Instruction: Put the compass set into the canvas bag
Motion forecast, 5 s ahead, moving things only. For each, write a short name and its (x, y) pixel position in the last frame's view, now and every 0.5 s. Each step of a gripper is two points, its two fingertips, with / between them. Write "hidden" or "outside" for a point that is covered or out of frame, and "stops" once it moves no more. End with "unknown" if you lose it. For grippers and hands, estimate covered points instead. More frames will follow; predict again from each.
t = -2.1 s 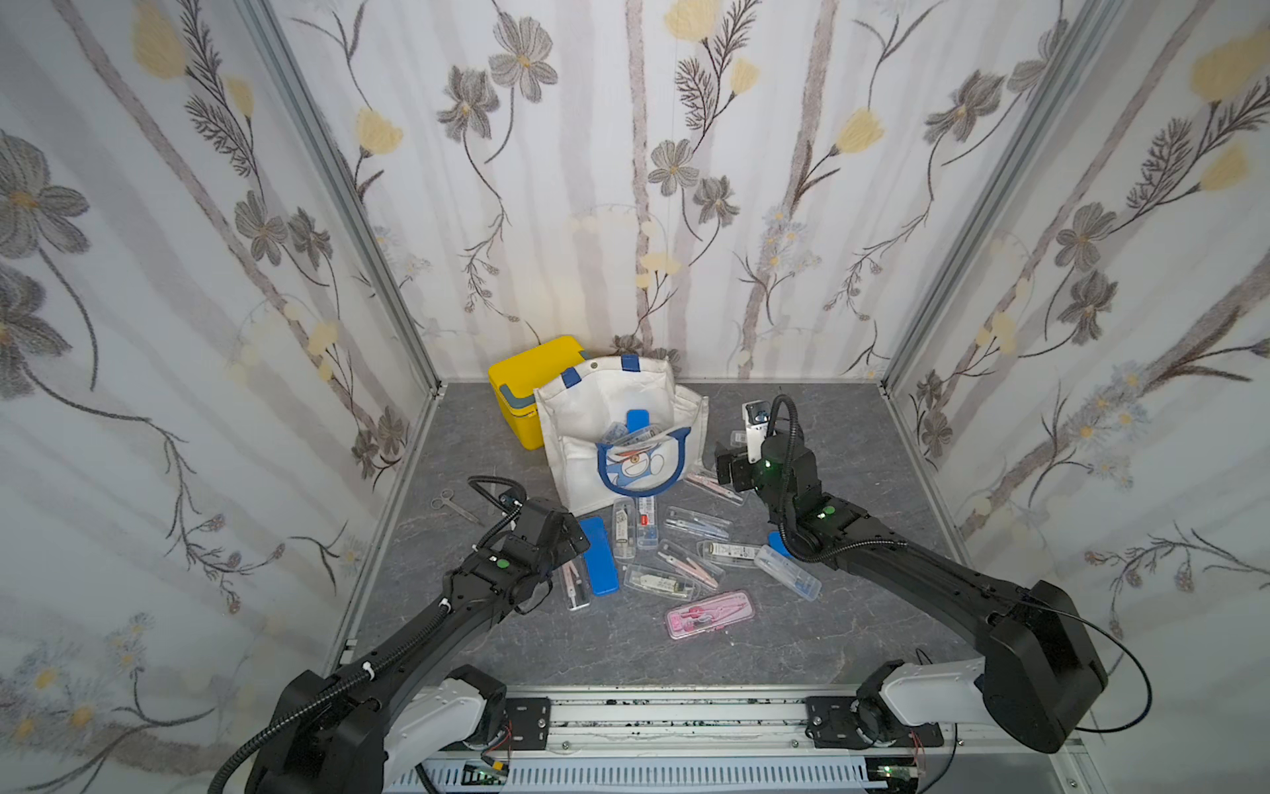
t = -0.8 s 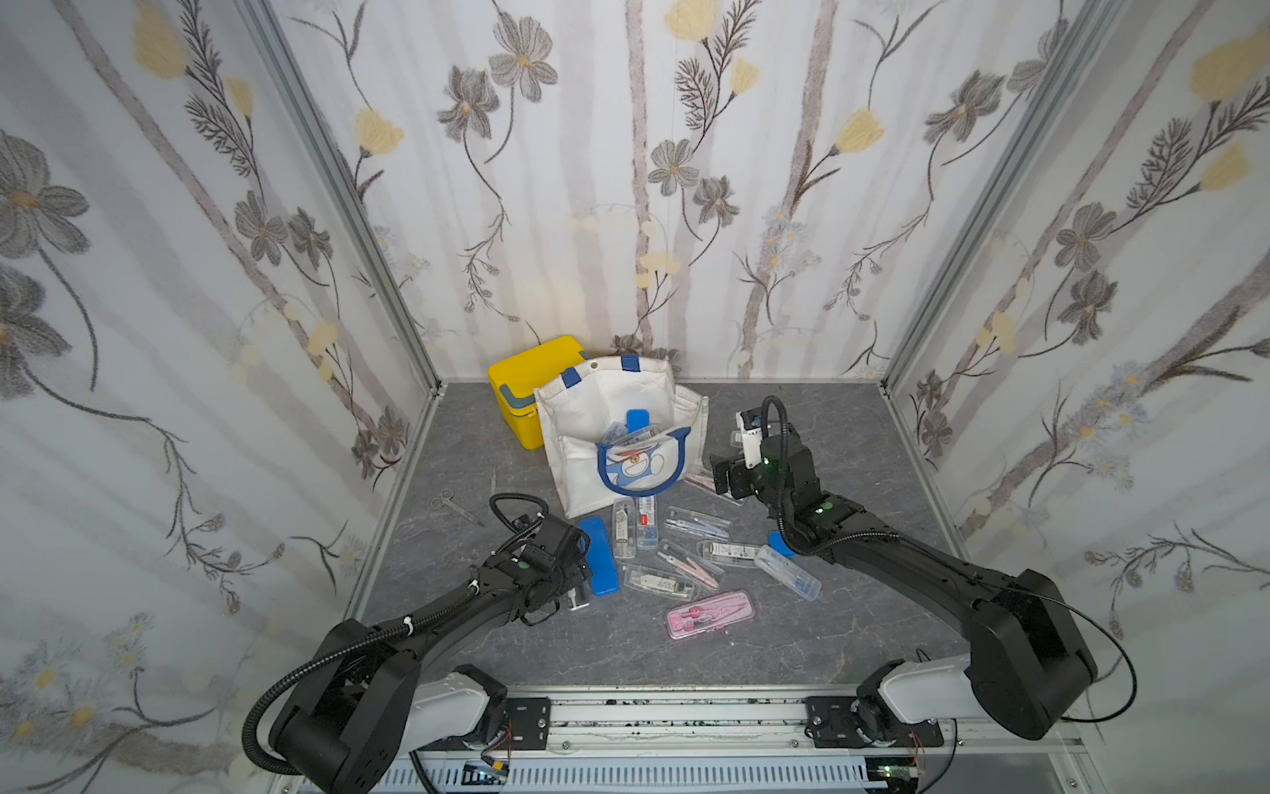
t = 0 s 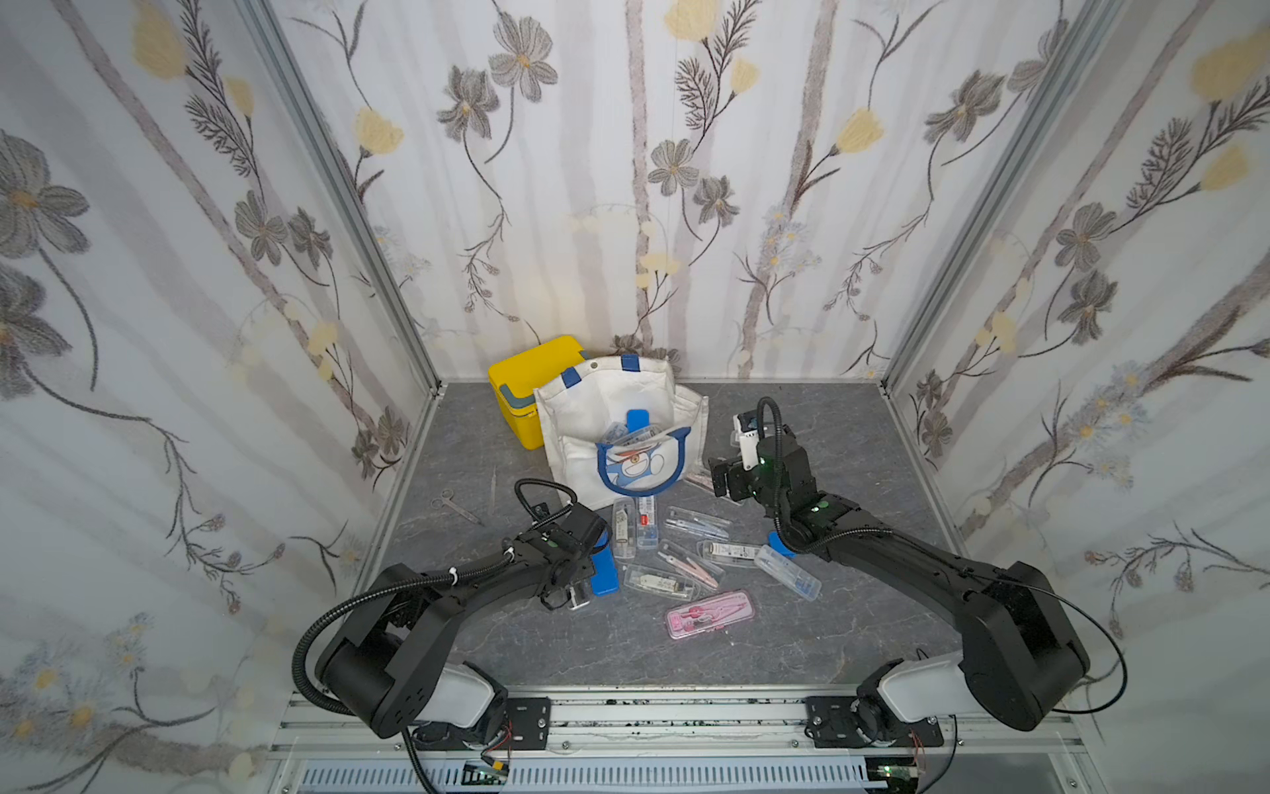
clear compass case with pink contents: (571, 578) (571, 578) (573, 576) (568, 526) (575, 464) (605, 405) (618, 416) (623, 427) stops
left gripper: (560, 578)/(585, 572) (563, 578)/(583, 572) (563, 574)/(583, 570) (560, 524)/(581, 520) (569, 463)/(591, 460) (598, 405)/(619, 402) (610, 414)/(630, 414) (614, 427)/(636, 427) (613, 425)/(641, 425) (613, 414)/(643, 414) (598, 433)/(626, 433)

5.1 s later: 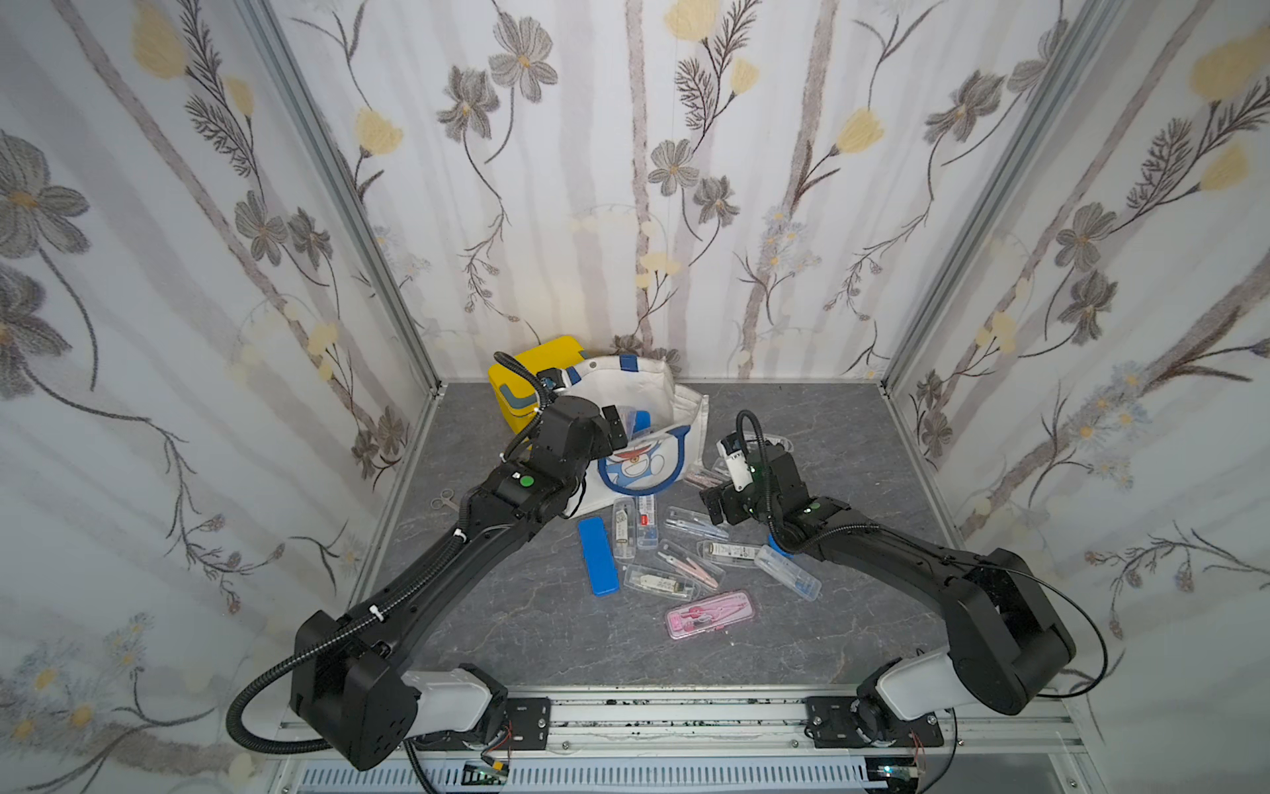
clear compass case with light blue contents: (788, 572) (788, 572) (788, 572) (788, 572) (788, 572) (788, 572) (788, 572) (786, 568) (773, 529) (720, 445) (653, 382)
left gripper: (595, 437)/(623, 437) (580, 454)/(606, 455) (570, 462)/(594, 465) (562, 461)/(587, 467) (554, 464)/(580, 468) (549, 464)/(575, 469) (545, 464)/(571, 470) (542, 464)/(568, 470) (540, 464)/(566, 470) (533, 463)/(558, 472) (529, 462)/(552, 478)
right gripper: (708, 516)/(732, 522) (728, 525)/(750, 537) (756, 553)/(778, 570) (779, 594)/(804, 613) (789, 594)/(810, 613) (796, 579)/(803, 599) (804, 570)/(792, 589) (803, 568)/(790, 584) (794, 533)/(781, 549) (747, 450)/(735, 468) (676, 387)/(666, 407)

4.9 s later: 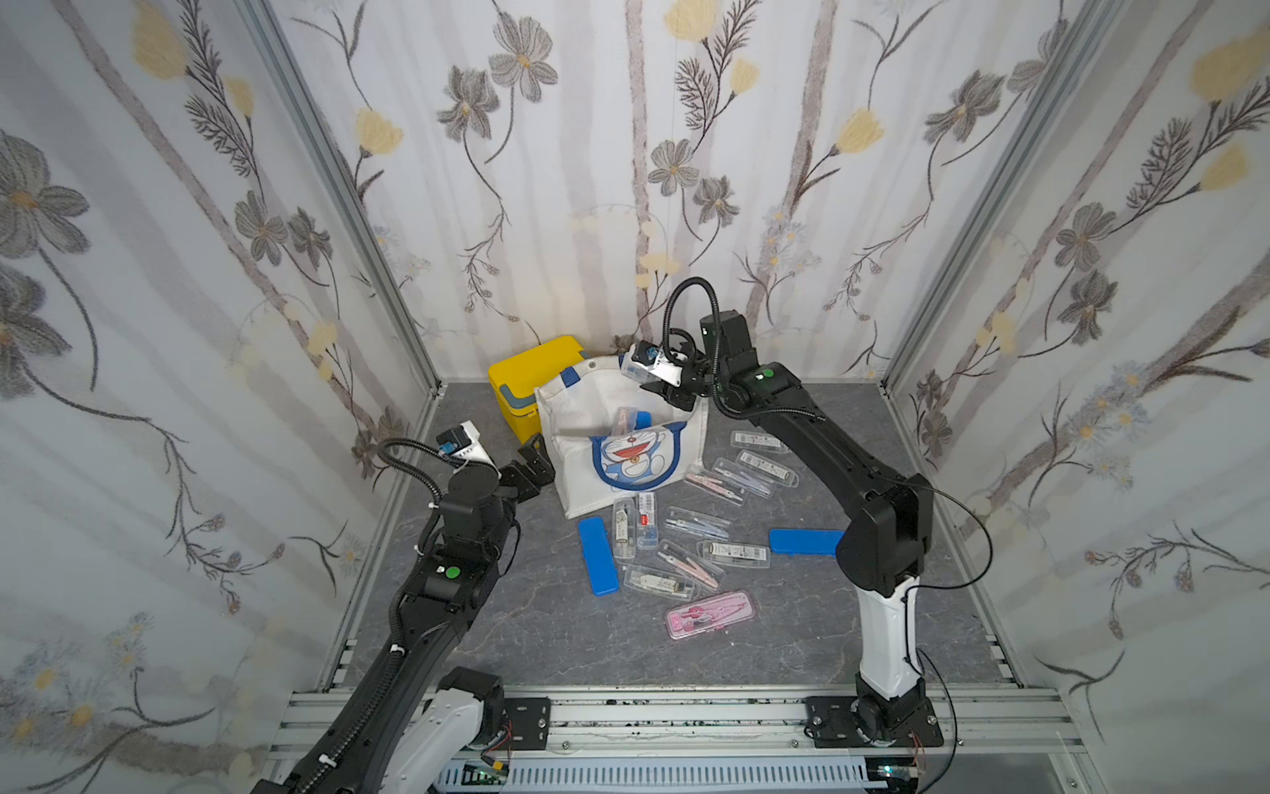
clear compass case with light blue contents: (655, 377) (643, 402) (635, 431) stops
left gripper: (530, 463)/(554, 476) (523, 459)/(545, 485) (524, 459)/(546, 491) (524, 461)/(546, 494) (524, 461)/(546, 494) (529, 461)/(549, 495) (548, 461)/(562, 497) (590, 464)/(592, 500) (614, 470)/(609, 509) stops
right gripper: (679, 383)/(669, 403) (664, 403)/(656, 421) (652, 423)/(646, 441) (645, 424)/(641, 444) (644, 406)/(639, 432) (663, 386)/(654, 409) (718, 406)/(706, 426) (782, 452)/(771, 472) (800, 495)/(795, 520) (812, 526)/(808, 553) (812, 528)/(808, 559)

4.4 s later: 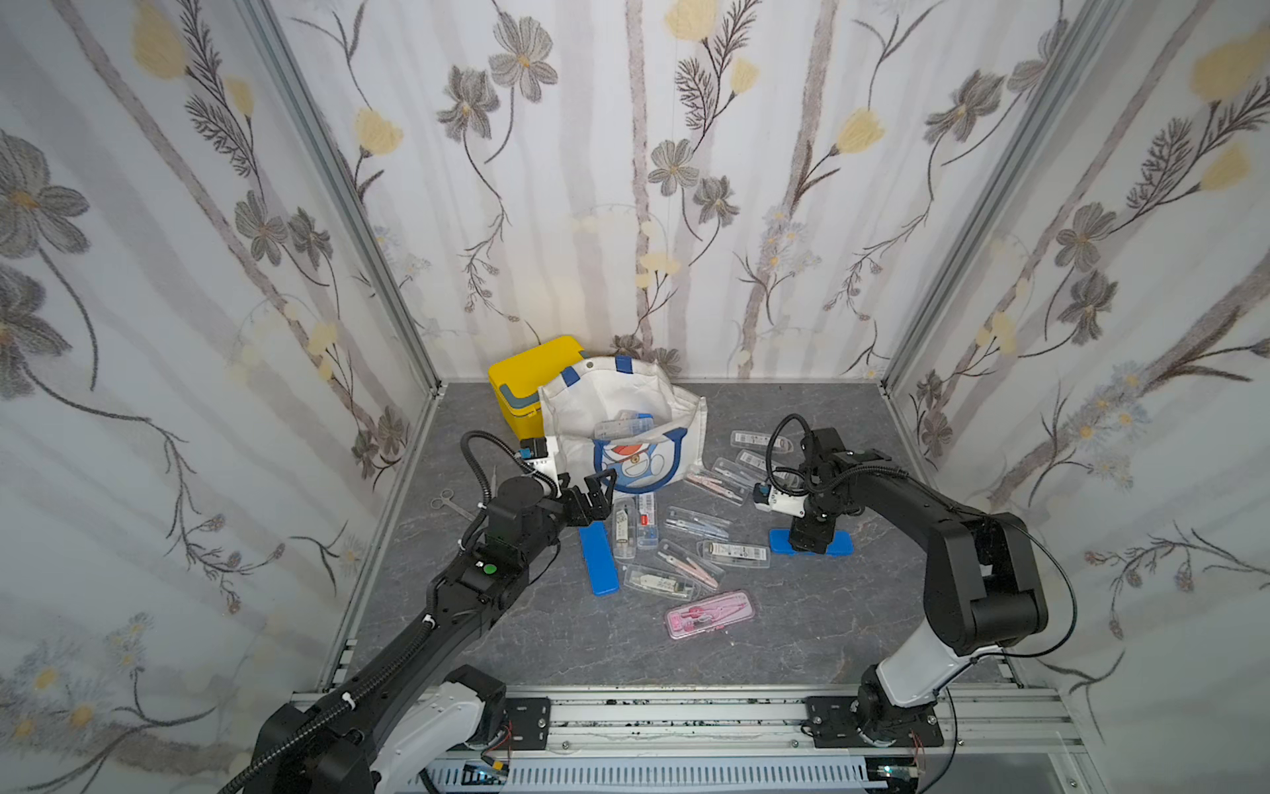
blue compass case: (810, 542) (810, 542) (810, 542) (810, 542) (809, 543) (808, 539) (780, 504) (719, 450) (667, 408) (639, 405) (641, 415)
left gripper: (611, 474)/(607, 514) (609, 474)/(605, 515) (607, 474)/(603, 516) (605, 474)/(601, 516) (603, 474)/(601, 516) (601, 474)/(599, 516) (591, 474)/(592, 518) (584, 473)/(586, 520) (580, 474)/(582, 524) (571, 481)/(575, 531) (568, 485)/(574, 533)
right gripper: (812, 526)/(808, 552) (812, 528)/(808, 558) (811, 530)/(807, 564) (810, 529)/(806, 561) (811, 529)/(807, 556) (810, 525)/(804, 551) (789, 493)/(783, 517) (734, 440)/(728, 464) (685, 402)/(681, 428) (655, 399)/(653, 425) (652, 408)/(652, 433)

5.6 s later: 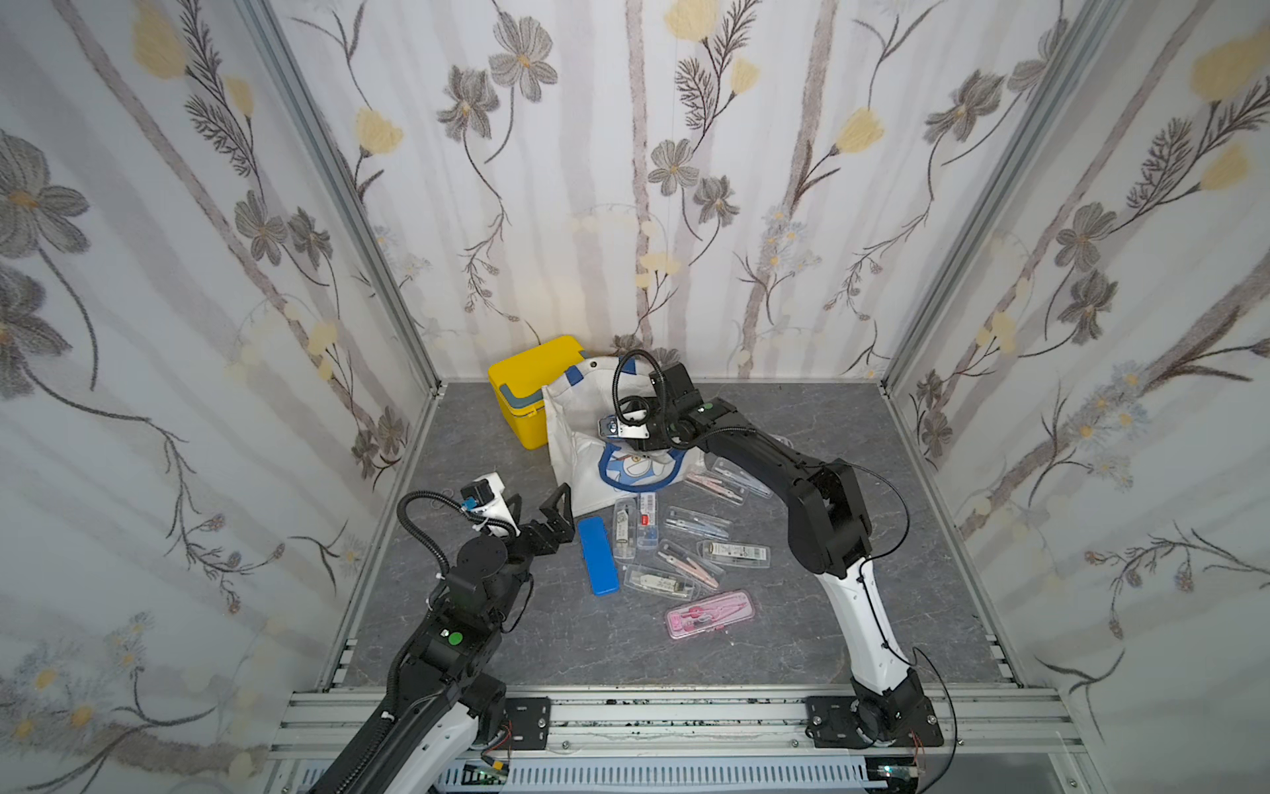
left gripper: (566, 486)/(571, 536) (562, 486)/(570, 536) (557, 486)/(566, 533) (558, 490)/(571, 524) (571, 523)/(596, 534) (587, 562)/(621, 560) (585, 564)/(621, 558) (583, 562)/(617, 554) stops
right gripper: (649, 419)/(651, 445) (647, 407)/(651, 438) (641, 386)/(644, 414) (665, 365)/(681, 387) (714, 426)/(737, 443) (728, 464)/(752, 476) (730, 470)/(754, 482) stops

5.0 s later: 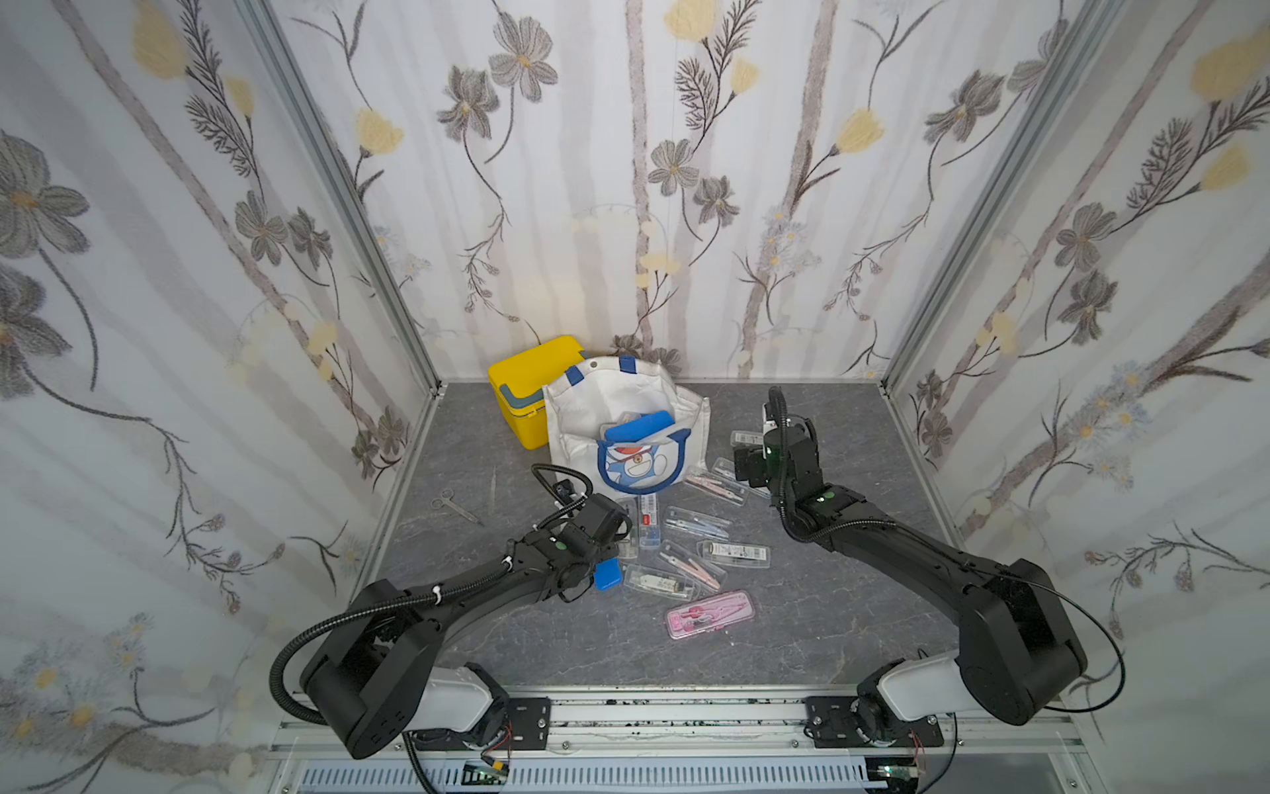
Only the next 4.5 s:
blue compass case: (599, 552) (581, 504) (574, 416) (585, 368) (604, 376) (621, 403) (625, 413) (618, 419) stops
left gripper: (585, 556)/(613, 548) (568, 512)/(599, 504) (560, 426)/(592, 418) (573, 379)/(604, 372) (594, 383)/(622, 382) (611, 403)/(637, 409) (615, 411)/(641, 419) (614, 404)/(648, 412) (610, 401)/(646, 408) (599, 436)/(630, 442)
right gripper: (736, 474)/(760, 486) (740, 474)/(764, 486) (743, 477)/(767, 488) (748, 482)/(772, 492) (752, 485)/(775, 495) (754, 486)/(778, 496) (756, 486)/(780, 496) (756, 486)/(780, 496) (754, 489)/(777, 499) (734, 509)/(757, 523)

